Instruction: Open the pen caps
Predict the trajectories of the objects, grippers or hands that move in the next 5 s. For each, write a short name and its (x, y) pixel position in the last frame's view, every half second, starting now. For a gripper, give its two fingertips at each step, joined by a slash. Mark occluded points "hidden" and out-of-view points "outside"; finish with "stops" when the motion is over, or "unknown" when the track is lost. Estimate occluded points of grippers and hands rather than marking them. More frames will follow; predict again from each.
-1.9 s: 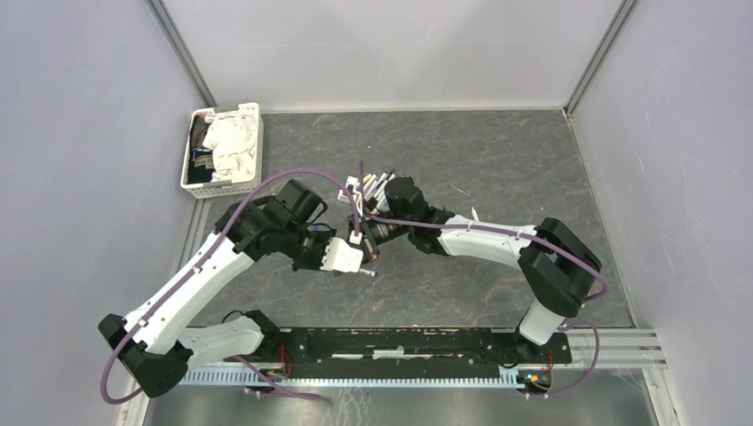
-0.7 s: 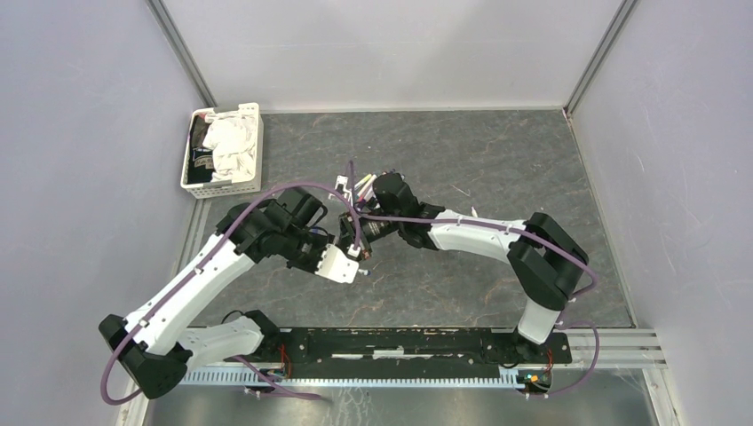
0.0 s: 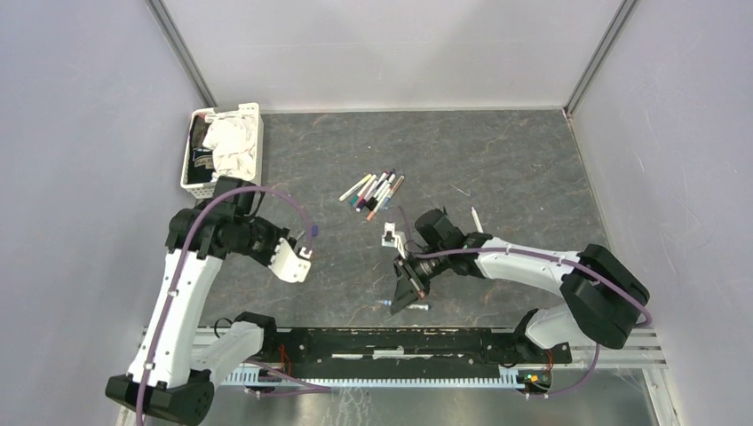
white pen with blue tip: (404, 305) (444, 250) (462, 226) (463, 228) (461, 233) (461, 233) hidden hidden hidden hidden hidden
pale yellow pen cap: (344, 197) (344, 197) (344, 197) (344, 197) (344, 197) (344, 197) (344, 197) (344, 197) (345, 195) (346, 193) (337, 183)
robot's left gripper: (285, 238)/(284, 241) (311, 234)/(311, 236) (307, 239)/(308, 243) (305, 235)/(308, 243) (300, 183)/(317, 210) (277, 168)/(302, 192) (266, 183)/(292, 201) (275, 197)/(300, 214) stops
robot's right gripper: (392, 309)/(392, 309) (424, 229)/(424, 229) (459, 214)/(459, 214) (462, 220)/(464, 220) (457, 218)/(466, 217) (449, 190)/(464, 189) (367, 167)/(383, 162) (348, 183)/(363, 178) (346, 190)/(362, 185) (353, 183)/(364, 181) (335, 191)/(342, 189)

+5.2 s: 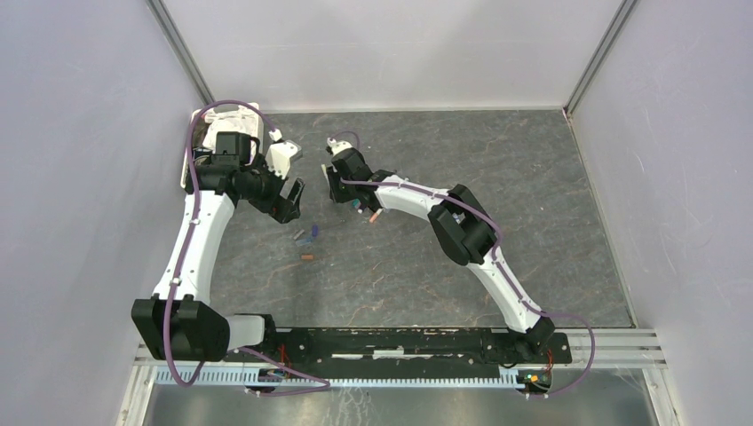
white pen with yellow tip: (328, 181) (330, 181) (329, 182) (334, 206) (346, 239) (345, 240) (345, 240) (348, 244) (352, 250) stops
pale yellow pen cap: (324, 169) (323, 170) (319, 172) (321, 202) (331, 243) (332, 245) (331, 243) (332, 243) (334, 246) (334, 246) hidden
robot's left gripper: (273, 196)/(298, 214) (273, 196)/(298, 214) (273, 198)/(298, 216) (273, 206)/(296, 227) (286, 210)/(294, 243) (296, 217)/(303, 247) (292, 222)/(301, 251) (292, 224)/(301, 253) (305, 228)/(307, 260) (325, 226)/(321, 258) (331, 246)/(330, 249)
robot's right gripper: (334, 195)/(339, 193) (336, 189)/(343, 187) (336, 189)/(337, 188) (338, 206)/(338, 206) (357, 227)/(357, 227) (353, 250)/(359, 232) (349, 247)/(351, 230) (351, 243)/(351, 243) (357, 246)/(357, 246) (354, 252)/(354, 252) (350, 250)/(350, 250)

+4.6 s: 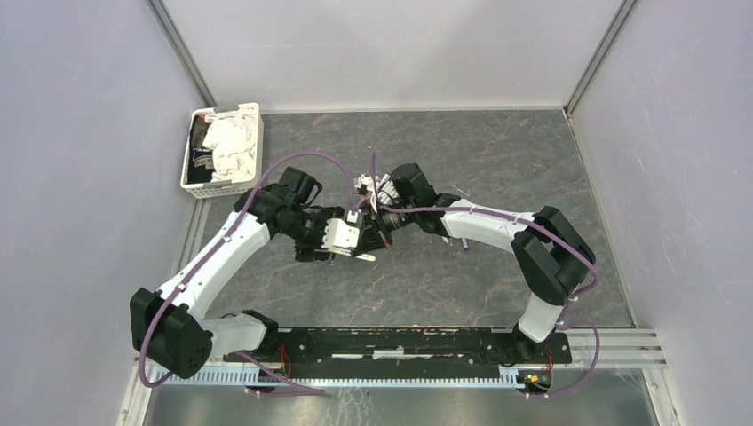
white pen with yellow tip: (352, 253) (348, 251) (350, 247) (362, 248) (414, 246) (449, 216) (463, 225) (469, 231) (469, 232) hidden hidden
pale yellow pen cap: (334, 248) hidden hidden hidden hidden hidden (312, 247) stops
robot's left gripper: (332, 232)/(326, 259) (330, 245)/(329, 248) (332, 241)/(332, 244) (331, 239)/(330, 242) (298, 223)/(298, 226) (313, 246)/(313, 249) (313, 236)/(316, 249) (316, 205)/(324, 222) (286, 169)/(306, 189) (285, 191)/(305, 209) (287, 197)/(306, 215)
robot's right gripper: (352, 252)/(352, 252) (347, 250)/(347, 246) (342, 253)/(341, 249) (344, 247)/(344, 246) (401, 270)/(401, 269) (452, 213)/(453, 212) (467, 219)/(468, 219) (465, 223)/(473, 222) (429, 181)/(443, 179) (359, 179)/(372, 175) (358, 189)/(370, 186)

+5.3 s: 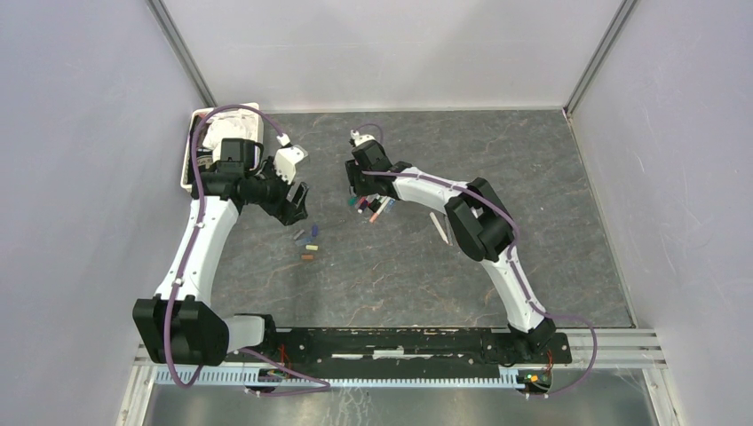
white pen with teal tip: (361, 192) (344, 195) (332, 204) (338, 231) (339, 235) (343, 238) (355, 250) (353, 255) (349, 257) (347, 258) (353, 252)
teal pen cap: (352, 201) hidden hidden (353, 242) (353, 242) (357, 245) (369, 256) (366, 261) stops
robot's left gripper: (287, 197)/(307, 215) (288, 197)/(307, 214) (288, 199)/(306, 218) (297, 212)/(304, 240) (299, 216)/(305, 242) (296, 222)/(303, 248) (300, 235)/(305, 264) (332, 225)/(325, 255) (334, 250)/(333, 251) (332, 249)/(332, 249) (343, 230)/(331, 250)
robot's right gripper: (353, 190)/(365, 187) (348, 195)/(350, 194) (335, 207)/(335, 207) (350, 219)/(350, 219) (339, 233)/(345, 226) (345, 236)/(346, 234) (367, 251)/(367, 251) (356, 255)/(356, 255) (351, 255)/(351, 255) (339, 255)/(340, 251) (338, 253)/(338, 253)

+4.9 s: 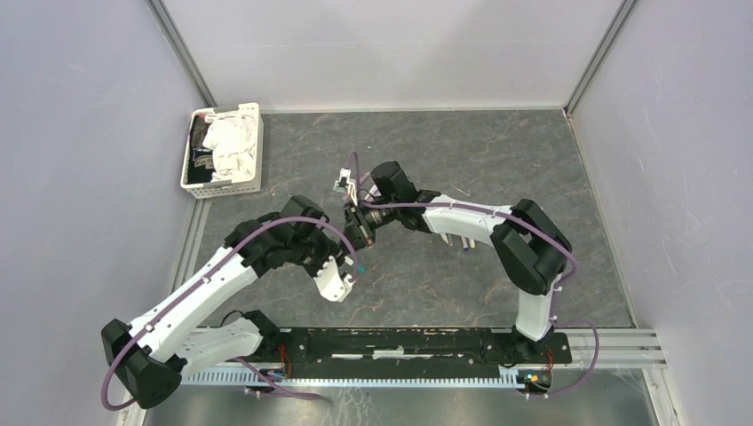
white pen with teal tip: (347, 258) (377, 229) (377, 206) (376, 193) (375, 198) (349, 244) (344, 249) (344, 250) (354, 256) (362, 257) (361, 257)
teal pen cap: (359, 268) (385, 244) (375, 225) (369, 213) hidden hidden hidden hidden hidden hidden hidden
robot's left gripper: (336, 245)/(333, 250) (342, 194)/(351, 233) (365, 202)/(379, 232) (375, 214)/(378, 221) (367, 219)/(367, 220) (329, 241)/(328, 242) (325, 238)/(325, 239) (325, 239)/(325, 240) (330, 231)/(321, 250) (344, 239)/(337, 260) (340, 250)/(340, 251)
robot's right gripper: (336, 255)/(336, 255) (371, 224)/(371, 224) (374, 187)/(374, 187) (369, 188)/(369, 188) (367, 195)/(375, 187) (365, 207)/(375, 195) (343, 250)/(349, 241) (329, 254)/(331, 252) (340, 256)/(340, 256) (351, 259)/(351, 259) (348, 261)/(347, 256)

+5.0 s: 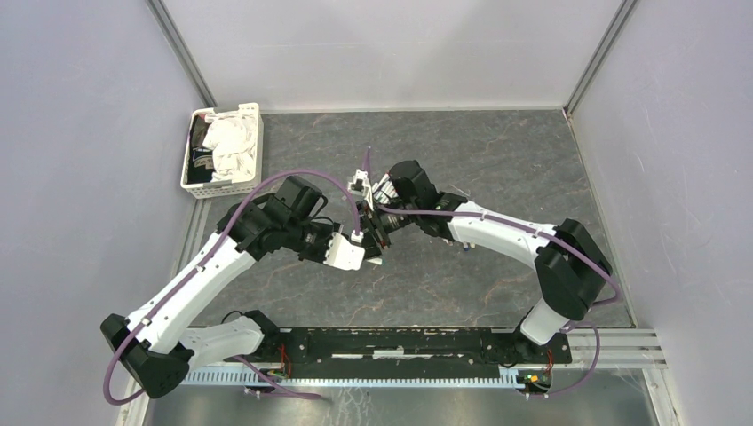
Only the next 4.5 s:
white pen with teal tip: (361, 257) hidden hidden hidden (422, 235) (446, 228) (453, 230) (451, 232) stops
robot's left gripper: (340, 250)/(340, 252) (339, 249)/(339, 251) (337, 247)/(336, 251) (329, 240)/(327, 243) (316, 239)/(316, 242) (318, 231)/(319, 235) (316, 229)/(323, 244) (304, 174)/(325, 199) (289, 165)/(314, 190) (287, 165)/(312, 190)
robot's right gripper: (347, 262)/(346, 256) (346, 268)/(346, 266) (344, 266)/(344, 265) (365, 265)/(365, 264) (401, 255)/(402, 254) (440, 220)/(442, 219) (451, 222)/(453, 221) (449, 223)/(456, 222) (445, 225)/(452, 224) (436, 227)/(443, 226)

